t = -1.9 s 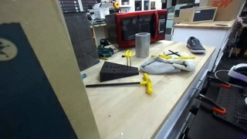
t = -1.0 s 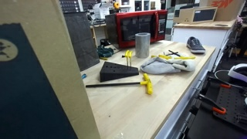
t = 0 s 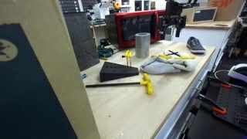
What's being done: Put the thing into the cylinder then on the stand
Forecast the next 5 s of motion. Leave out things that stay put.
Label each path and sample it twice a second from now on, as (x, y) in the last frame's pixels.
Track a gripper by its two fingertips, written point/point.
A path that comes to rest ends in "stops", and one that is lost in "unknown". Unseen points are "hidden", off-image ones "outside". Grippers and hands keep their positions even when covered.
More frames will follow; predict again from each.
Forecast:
yellow T-handle hex key: (165, 56) (165, 56) (165, 56) (165, 56) (165, 56) (164, 56) (163, 56) (161, 51) (157, 43) (154, 36) (150, 32)
gripper: (176, 37)/(163, 38) (181, 43)/(166, 44) (180, 50)/(166, 50) (179, 54)/(166, 53) (175, 54)/(167, 53) (172, 54)/(159, 52) (165, 56)/(160, 55) (163, 55)/(162, 55) (160, 52)/(159, 51) (155, 37)/(154, 37) (151, 24)/(150, 24)

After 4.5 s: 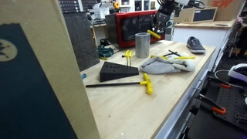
yellow T-handle hex key: (154, 35) (150, 32) (146, 28) (143, 25) (144, 28) (145, 30) (144, 35) (143, 39) (142, 41) stops
gripper: (154, 36)/(153, 36) (151, 24)/(150, 23) (148, 24)/(147, 23) (143, 26)/(142, 25) (143, 26)/(142, 25) (147, 31)/(146, 30) (148, 33)/(144, 30) (155, 29)/(146, 21) (156, 27)/(144, 22) (155, 26)/(143, 23) (152, 29)/(141, 27)

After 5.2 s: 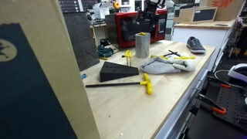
yellow T-handle hex key: (142, 41) (142, 41) (143, 41) (143, 38) (143, 29) (139, 19) (139, 17) (137, 18) (126, 20) (117, 20) (112, 17)
gripper: (150, 31)/(139, 29) (149, 32)/(137, 31) (146, 35)/(139, 34) (144, 35)/(142, 35) (143, 22)/(141, 22) (138, 12)/(137, 12) (138, 11)/(137, 11) (138, 12)/(137, 12) (126, 14)/(125, 14) (111, 15)/(111, 15) (110, 11)/(111, 11)

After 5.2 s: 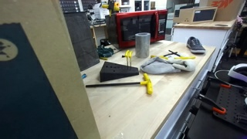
yellow T-handle hex key: (110, 16) (110, 20) (109, 24) (113, 29) (122, 33) (120, 32) (115, 36) (115, 43) (119, 46) (122, 48) (126, 51)
gripper: (109, 10)/(111, 9) (107, 9)/(108, 8) (106, 13)/(107, 13) (111, 23)/(113, 22) (123, 27)/(126, 26) (118, 26)/(120, 25) (112, 28)/(114, 27) (113, 37)/(116, 37) (118, 41)/(121, 40) (121, 42)/(124, 42) (124, 44)/(126, 44)

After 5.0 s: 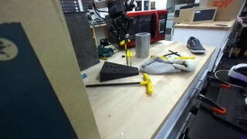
yellow T-handle hex key: (126, 51) (126, 51) (121, 50) (121, 52) (120, 54) (120, 55) (122, 56) stops
gripper: (124, 44)/(126, 44) (124, 44)/(126, 44) (120, 44)/(122, 44) (115, 45)/(117, 45) (117, 48)/(120, 48) (119, 49)/(121, 49) (121, 50)/(123, 49) stops

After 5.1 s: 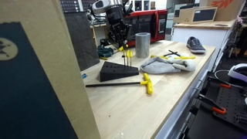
gripper: (122, 50)/(125, 49) (122, 50)/(125, 49) (122, 50)/(124, 50) (122, 50)/(124, 50) (122, 51)/(124, 51) (121, 52)/(125, 51) (114, 46)/(128, 43) (113, 26)/(130, 25) (125, 5)/(141, 6) outside (143, 2)/(154, 1)

